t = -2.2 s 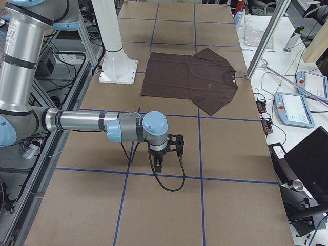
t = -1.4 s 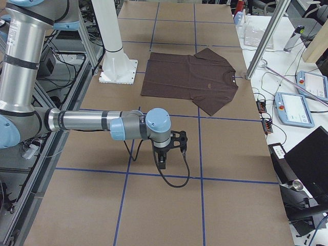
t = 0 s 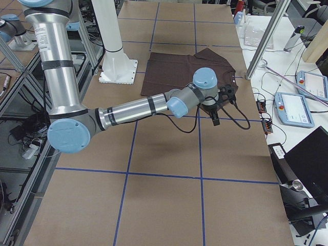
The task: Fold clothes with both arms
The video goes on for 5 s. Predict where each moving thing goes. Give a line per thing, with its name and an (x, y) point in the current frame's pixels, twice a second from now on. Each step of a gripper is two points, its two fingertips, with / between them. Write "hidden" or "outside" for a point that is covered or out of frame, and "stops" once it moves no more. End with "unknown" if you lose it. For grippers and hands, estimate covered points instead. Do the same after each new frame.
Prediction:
robot's right gripper: (215, 103)/(220, 118) (220, 95)/(222, 107) (215, 100)/(217, 109) (215, 105)/(216, 113) (213, 107)/(214, 114) (212, 108)/(212, 115) (211, 110)/(212, 116) (213, 110)/(213, 111) (215, 100)/(215, 100) (213, 86)/(213, 86) (210, 82)/(210, 82)

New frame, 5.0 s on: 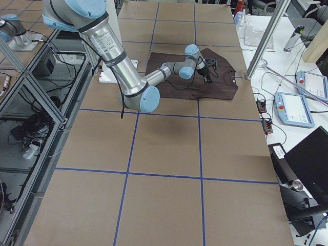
robot's left gripper: outside/(197, 3) (202, 3)/(196, 7) (205, 20)/(202, 24) (209, 34)/(209, 37) (207, 43)/(208, 45) (208, 47)/(208, 49) (208, 47)/(208, 49) (208, 47)/(208, 50) (208, 48)/(208, 49) (208, 48)/(208, 49) (208, 45)/(208, 50)
robot's right gripper: (211, 82)/(211, 82) (212, 79)/(213, 86) (213, 80)/(216, 91) (207, 86)/(211, 98) (206, 87)/(210, 99) stops

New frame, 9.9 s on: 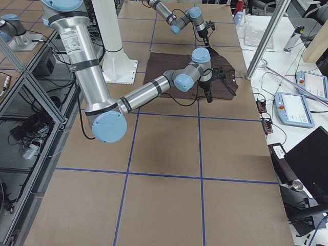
robot's left gripper: (209, 49)/(209, 49) (207, 55)/(207, 55) (206, 53)/(206, 58) (193, 45)/(192, 50) (171, 46)/(170, 50) (159, 47)/(158, 52) (154, 50)/(154, 54) (154, 51)/(153, 54) (153, 51)/(153, 55) stops
robot's right gripper: (206, 90)/(209, 102) (206, 90)/(210, 101) (206, 88)/(209, 100) (193, 78)/(193, 89) (161, 76)/(159, 87) (151, 78)/(147, 89) stops

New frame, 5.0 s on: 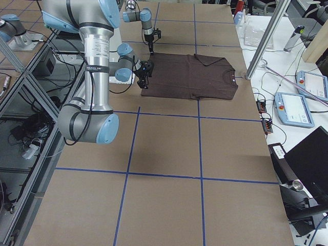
dark brown T-shirt: (190, 77) (190, 76) (190, 76) (190, 76) (190, 76) (189, 76) (183, 74) (176, 72) (170, 70) (178, 71) (185, 72)
robot's left gripper: (152, 53)/(152, 55) (152, 54)/(152, 54) (152, 54)/(152, 54) (151, 54)/(151, 54) (151, 54)/(151, 54) (151, 54)/(151, 54) (151, 53)/(151, 53) (142, 34)/(142, 34) (147, 30)/(147, 30) (170, 32)/(170, 32) (187, 41)/(187, 41)
robot's right gripper: (150, 78)/(147, 88) (149, 80)/(145, 90) (146, 87)/(142, 94) (144, 88)/(141, 95) (145, 91)/(141, 96) (144, 93)/(143, 94) (144, 91)/(144, 91) (135, 72)/(135, 72) (141, 66)/(141, 66) (165, 66)/(165, 66) (186, 75)/(186, 75)

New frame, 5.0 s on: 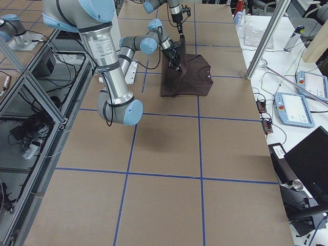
dark brown T-shirt: (185, 72) (186, 73) (188, 74) (189, 74) (188, 75) (188, 75) (188, 75) (188, 75) (192, 72) (197, 68) (202, 64)
robot's left gripper: (185, 40)/(185, 40) (197, 49)/(197, 49) (200, 51)/(200, 51) (201, 51)/(201, 52) (194, 42)/(192, 47) (179, 43)/(178, 47) (174, 49)/(174, 51) (172, 51)/(172, 53) (172, 52)/(172, 52) (182, 47)/(182, 47) (208, 44)/(208, 44)
robot's right gripper: (184, 74)/(184, 74) (198, 86)/(197, 86) (202, 92)/(202, 92) (202, 93)/(202, 94) (202, 84)/(200, 91) stops

